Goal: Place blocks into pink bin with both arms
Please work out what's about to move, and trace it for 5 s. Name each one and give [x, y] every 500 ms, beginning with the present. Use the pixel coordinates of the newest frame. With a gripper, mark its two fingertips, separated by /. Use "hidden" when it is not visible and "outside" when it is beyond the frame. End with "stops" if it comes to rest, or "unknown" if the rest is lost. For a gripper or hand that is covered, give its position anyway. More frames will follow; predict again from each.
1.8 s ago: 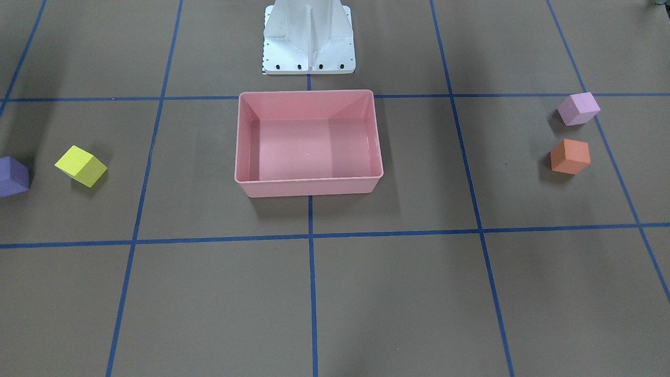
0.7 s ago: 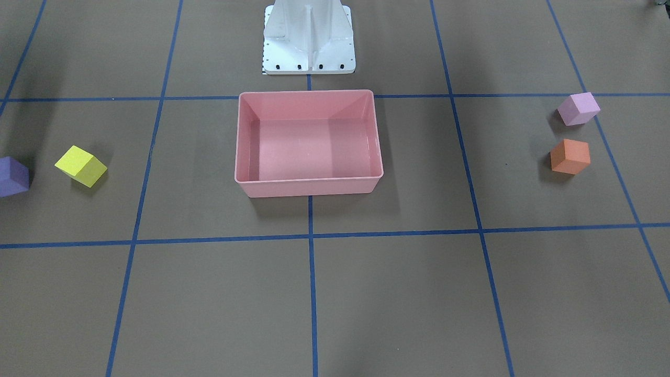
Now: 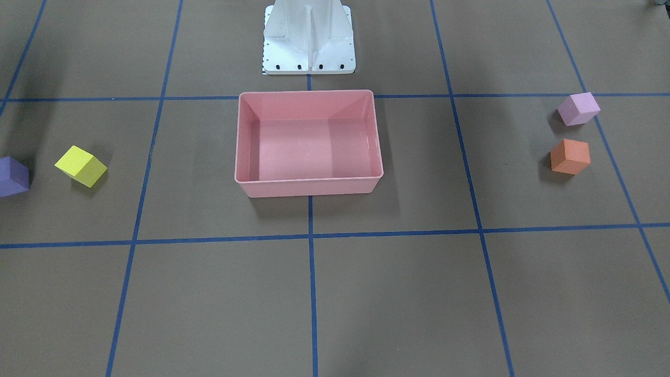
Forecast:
orange block: [569, 157] [569, 157] [569, 157] [569, 157] [569, 157] [566, 157] [563, 156] [545, 150] [503, 136] [395, 114] [333, 116]
robot's left gripper: outside outside/[660, 128] [638, 162]/[602, 150] [609, 163]/[575, 154] [598, 160]/[565, 153] [590, 158]/[558, 151] [579, 160]/[556, 155] [562, 153]/[539, 146] [514, 138]/[490, 132] [401, 119]/[375, 114] [339, 101]/[310, 97]

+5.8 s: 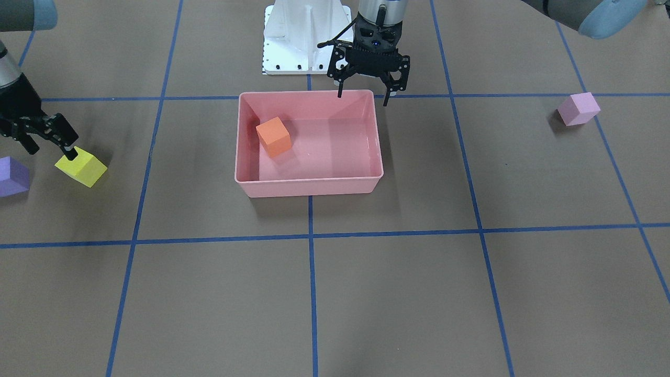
yellow block: [81, 167] [81, 167] [81, 167] [83, 165] [88, 162] [109, 159] [141, 154] [201, 150] [274, 146] [346, 142] [352, 148]
robot's left gripper: [382, 104]/[341, 96] [384, 105]/[343, 96] [384, 105]/[343, 96] [385, 106]/[344, 98] [416, 123]/[374, 113] [517, 144]/[474, 128] [606, 131]/[564, 115] [626, 112]/[589, 99] [631, 99]/[598, 92] [629, 95]/[600, 92] [627, 94]/[600, 93]
robot's right gripper: [72, 158]/[36, 153] [88, 163]/[55, 154] [91, 168]/[59, 157] [91, 173]/[59, 161] [95, 173]/[73, 166] [117, 162]/[92, 160] [154, 157]/[128, 162] [216, 140]/[188, 146] [295, 125]/[268, 131] [339, 108]/[298, 115] [328, 115]/[284, 122]

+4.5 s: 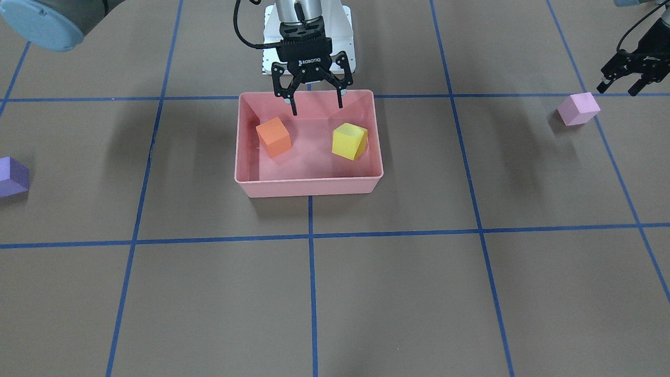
yellow block: [350, 141] [352, 148] [355, 155] stops
light pink block: [578, 109] [578, 109] [578, 109] [578, 109] [578, 109] [578, 109] [578, 109] [533, 117] [486, 125] [420, 137] [349, 151]
robot's left gripper: [629, 95]/[600, 92] [627, 94]/[600, 93] [616, 96]/[587, 96] [607, 100]/[578, 100] [600, 101]/[571, 101] [593, 108]/[564, 107] [587, 113]/[560, 112] [566, 111]/[546, 109] [504, 126]/[481, 123] [415, 120]/[388, 117] [340, 105]/[301, 101]
robot's right gripper: [339, 108]/[298, 115] [326, 115]/[282, 123] [275, 125]/[228, 135] [232, 131]/[182, 143] [187, 138]/[134, 151] [150, 145]/[96, 159] [123, 145]/[68, 160] [46, 142]/outside outside outside outside

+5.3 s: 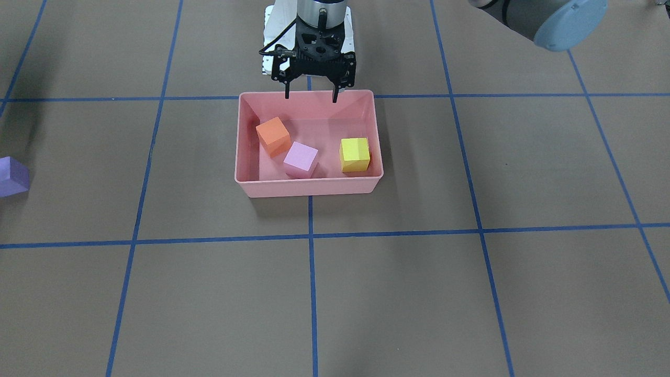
purple block: [10, 177] [10, 177] [10, 177] [11, 178] [14, 182] [34, 186] [65, 191] [155, 171] [211, 157] [261, 144] [312, 131]
robot's left gripper: [332, 100]/[289, 96] [330, 98]/[288, 94] [331, 99]/[288, 95] [332, 100]/[289, 95] [338, 103]/[295, 97] [428, 130]/[383, 119] [559, 143]/[512, 127] [639, 131]/[591, 118] outside/[650, 109] outside outside
robot's right gripper: outside [3, 159]/outside [14, 165]/outside [22, 170]/outside [25, 174]/outside [49, 189]/[23, 198] [85, 186]/[57, 195] [173, 165]/[145, 172] [265, 135]/[237, 138] [329, 102]/[303, 103] [345, 100]/[307, 99]

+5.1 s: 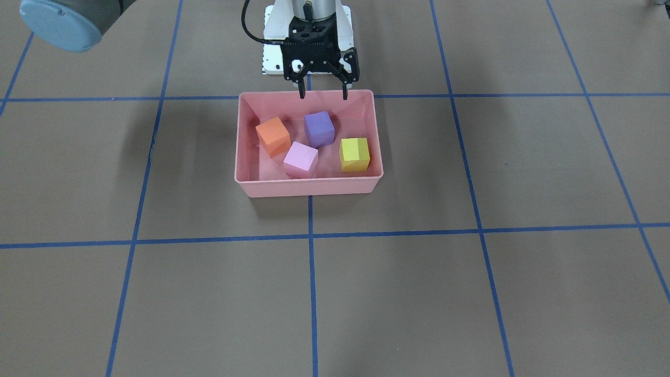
robot's right gripper: [345, 98]/[306, 98] [311, 106]/[266, 107] [195, 148]/[142, 154] [42, 162]/outside outside outside outside outside stops

